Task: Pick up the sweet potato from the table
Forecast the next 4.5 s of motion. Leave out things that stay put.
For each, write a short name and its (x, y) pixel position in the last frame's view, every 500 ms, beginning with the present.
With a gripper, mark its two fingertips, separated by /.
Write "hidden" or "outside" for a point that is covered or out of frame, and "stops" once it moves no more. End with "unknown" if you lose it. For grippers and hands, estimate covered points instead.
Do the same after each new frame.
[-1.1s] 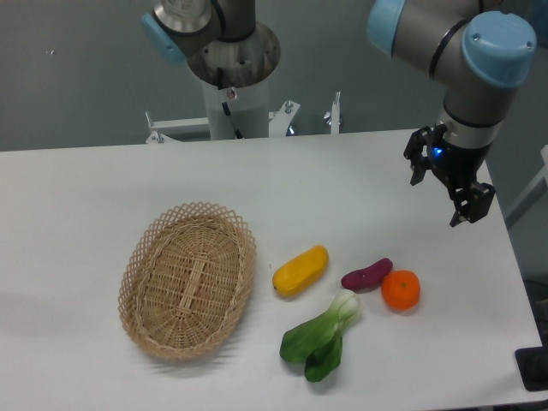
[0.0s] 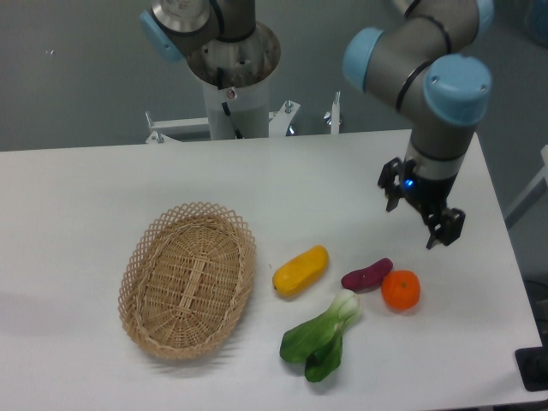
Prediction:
purple sweet potato: (367, 275) (367, 275) (367, 275) (367, 275) (366, 274) (367, 270) (384, 267) (405, 258) (417, 247) (420, 242)
gripper: (432, 240)/(394, 207) (399, 281)/(363, 249) (374, 297)/(344, 263) (368, 292)/(340, 259) (364, 290)/(348, 270) (365, 288)/(354, 275) (380, 284)/(369, 272) (400, 277)/(385, 265) (421, 263)/(404, 252) (423, 261)/(406, 250)

